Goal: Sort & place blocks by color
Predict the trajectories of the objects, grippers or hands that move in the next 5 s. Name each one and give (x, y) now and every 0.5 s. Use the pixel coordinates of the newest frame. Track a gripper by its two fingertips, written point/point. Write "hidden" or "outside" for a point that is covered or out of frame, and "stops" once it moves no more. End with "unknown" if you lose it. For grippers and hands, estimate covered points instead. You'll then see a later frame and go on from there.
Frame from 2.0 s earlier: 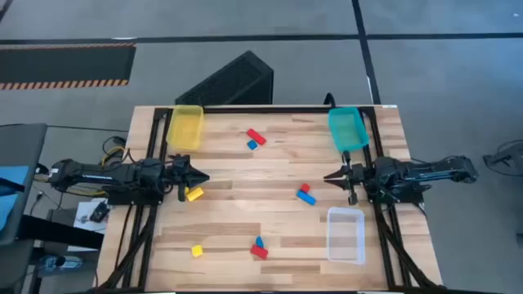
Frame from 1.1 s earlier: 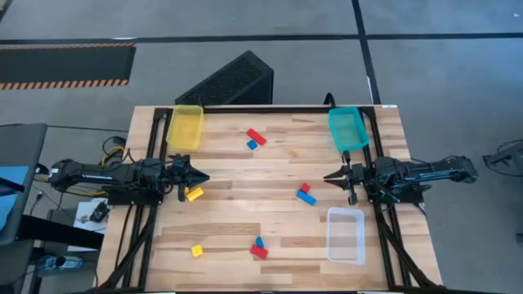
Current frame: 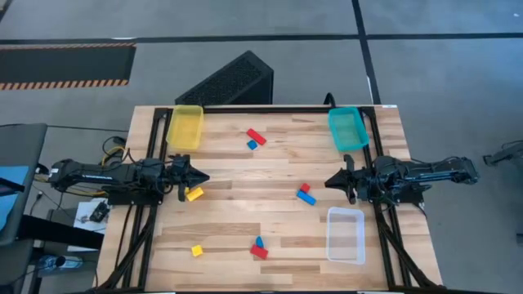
robot's left gripper: (209, 177)/(209, 177) (209, 172)/(209, 172) (200, 148)/(200, 148) (194, 139)/(194, 139) (205, 150)/(205, 150) (202, 142)/(202, 142) (206, 155)/(208, 158) (208, 163)/(209, 167) (207, 165)/(208, 169) (206, 164)/(208, 168) (197, 148)/(200, 151)
robot's right gripper: (325, 186)/(325, 183) (328, 181)/(328, 178) (327, 157)/(328, 154) (325, 158)/(325, 155) (315, 168)/(314, 165) (292, 154)/(293, 151) (300, 173)/(305, 167) (301, 190)/(307, 182) (304, 192)/(309, 184) (314, 169)/(317, 165) (349, 128)/(354, 125)

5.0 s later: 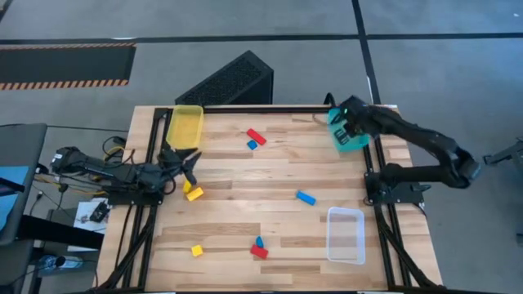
robot's left gripper: (197, 148)/(200, 151) (196, 143)/(199, 146) (196, 143)/(199, 146) (203, 152)/(205, 155) (205, 159)/(207, 163) (205, 166)/(207, 170) (204, 162)/(206, 166) (199, 154)/(202, 158) (206, 173)/(208, 176) (212, 175)/(214, 179) (212, 172)/(214, 175)
robot's right gripper: (349, 128)/(354, 125) (344, 135)/(349, 132) (342, 143)/(352, 138) (337, 125)/(347, 120) (301, 141)/(308, 132) (288, 190)/(292, 178) (275, 227)/(272, 214) (256, 234)/(251, 220) (258, 250)/(253, 237) (267, 244)/(263, 231) (289, 241)/(286, 232)

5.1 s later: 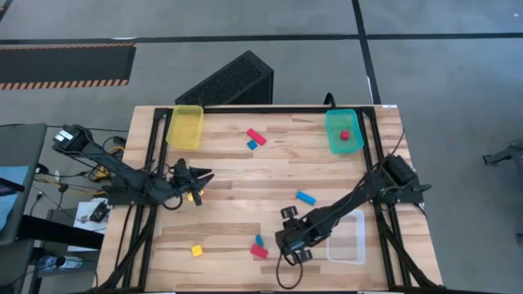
red rectangular block: (259, 252) (258, 252) (264, 253) (274, 257) (280, 260) (283, 260) (283, 260) (283, 260) hidden hidden hidden
small blue block: (259, 240) hidden hidden hidden hidden (280, 230) (280, 230) (280, 230) (280, 219) (279, 201) (279, 201)
robot's left gripper: (212, 170)/(214, 174) (214, 165)/(216, 168) (214, 166)/(216, 170) (214, 167)/(216, 170) (214, 168)/(216, 171) (213, 166)/(215, 169) (211, 161)/(214, 165) (212, 162)/(214, 165) (212, 162)/(215, 166) (212, 163)/(215, 166) (207, 142)/(210, 145)
robot's right gripper: (288, 239)/(285, 230) (252, 255)/(248, 246) (264, 251)/(261, 243) (270, 257)/(268, 243) (282, 264)/(281, 247) (283, 265)/(285, 248) (285, 266)/(287, 249) (288, 250)/(290, 240) (295, 223)/(296, 215) (328, 155)/(333, 150) (346, 136)/(352, 133)

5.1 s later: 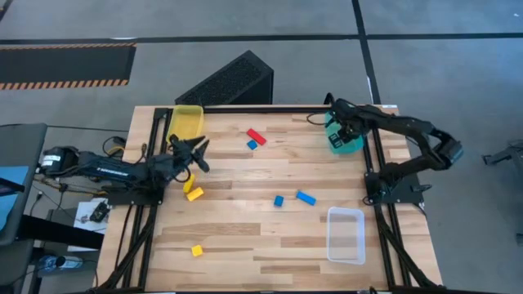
robot's left gripper: (206, 136)/(209, 139) (212, 123)/(215, 126) (235, 119)/(241, 126) (252, 122)/(254, 131) (255, 124)/(254, 132) (251, 128)/(249, 136) (252, 131)/(250, 138) (250, 133)/(249, 138) (255, 130)/(253, 139) stops
robot's right gripper: (345, 137)/(351, 134) (336, 138)/(345, 132) (320, 125)/(329, 119) (313, 127)/(320, 121) stops

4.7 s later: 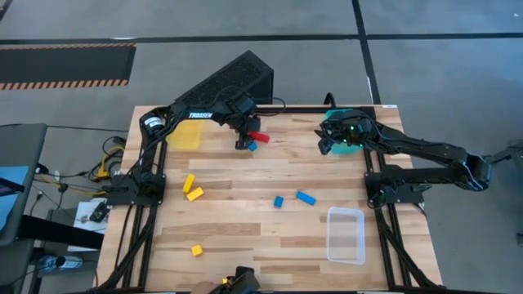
long red block: (259, 136) (270, 136) (280, 135) (282, 142) (279, 152) (291, 142) (320, 130) (337, 128) (344, 132) (345, 135) (344, 138)
robot's left gripper: (254, 134)/(253, 140) (255, 128)/(256, 132) (270, 132)/(270, 137) (274, 144)/(274, 149) (270, 149)/(271, 154) (268, 148)/(270, 158) (265, 153)/(268, 165) (260, 146)/(264, 157) (262, 147)/(266, 157) (265, 148)/(269, 159) (272, 154)/(275, 165)
robot's right gripper: (314, 130)/(319, 125) (310, 132)/(316, 127) (303, 144)/(308, 139) (288, 154)/(292, 148) (280, 156)/(282, 150) (281, 146)/(282, 145) (315, 130)/(317, 129) (342, 129)/(344, 128) (337, 134)/(343, 131) (325, 140)/(336, 134) (305, 156)/(313, 147)

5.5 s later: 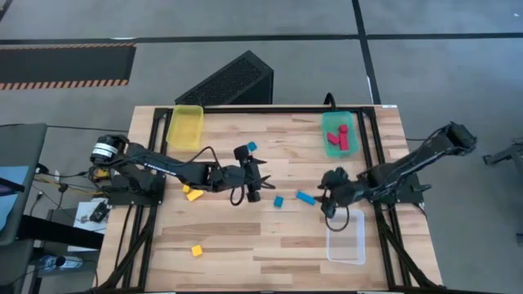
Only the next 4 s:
long blue block: (306, 198) (306, 198) (305, 198) (299, 191) (282, 201) (279, 199) (278, 199) (268, 190) (217, 147)
robot's left gripper: (266, 161)/(269, 173) (260, 168)/(264, 179) (256, 165)/(261, 176) (264, 182)/(265, 194) (273, 191)/(272, 204) (273, 190)/(273, 203) (274, 192)/(274, 202) (270, 186)/(271, 190) (224, 140)/(227, 143)
robot's right gripper: (312, 197)/(317, 187) (305, 211)/(309, 199) (307, 204)/(311, 193) (301, 197)/(302, 193) (284, 205)/(284, 200) (280, 202)/(280, 197) (280, 203)/(280, 198) (279, 202)/(281, 191) (283, 194)/(287, 182)

